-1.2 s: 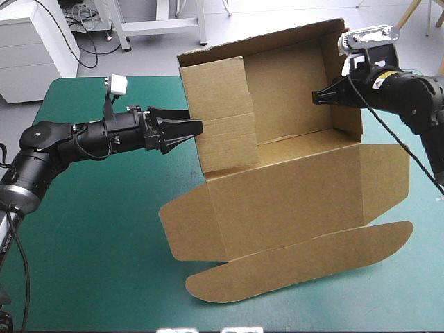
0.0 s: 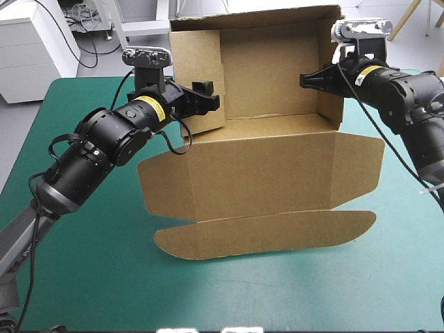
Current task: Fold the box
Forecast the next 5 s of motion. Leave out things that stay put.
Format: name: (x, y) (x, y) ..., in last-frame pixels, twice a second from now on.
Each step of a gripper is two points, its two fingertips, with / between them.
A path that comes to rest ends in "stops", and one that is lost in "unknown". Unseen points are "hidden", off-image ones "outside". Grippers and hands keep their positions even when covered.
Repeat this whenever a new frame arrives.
brown cardboard box: (262, 141) (263, 163) (265, 186) (264, 212) (261, 228) (260, 225) stops
left gripper: (210, 86)/(175, 85) (206, 105)/(183, 104) (202, 124)/(192, 123) (200, 147)/(195, 145) (212, 173)/(191, 164) (217, 157)/(189, 145) (188, 132)/(157, 121) (142, 156)/(107, 142) (122, 203)/(84, 188) (119, 214)/(80, 199) (118, 217)/(79, 203)
right gripper: (325, 78)/(331, 77) (322, 94)/(328, 93) (319, 110)/(325, 110) (313, 132)/(318, 132) (298, 148)/(324, 143) (292, 147)/(324, 141) (299, 134)/(331, 129) (303, 131)/(335, 125) (296, 135)/(328, 129) (297, 141)/(322, 137) (301, 147)/(317, 145)

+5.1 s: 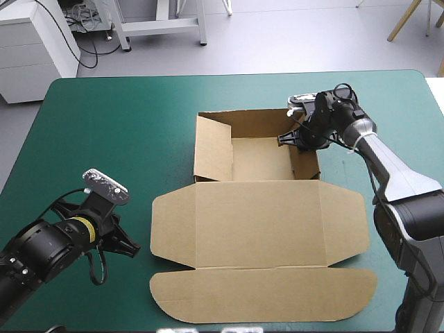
brown cardboard box: (259, 224) (282, 216) (336, 202) (366, 198) (371, 199) (375, 200) stops
left gripper: (118, 218)/(79, 204) (117, 219)/(78, 205) (116, 220)/(77, 206) (117, 218)/(78, 203) (119, 214)/(79, 200) (117, 213)/(76, 199) (98, 222)/(54, 208) (86, 267)/(40, 256) (86, 277)/(40, 267) stops
right gripper: (301, 148)/(316, 146) (326, 138)/(332, 138) (394, 135)/(400, 136) (429, 129)/(438, 131) (428, 114)/(441, 118) (418, 111)/(439, 115) (370, 159)/(410, 155) (371, 255)/(415, 247) (372, 265)/(417, 259) stops

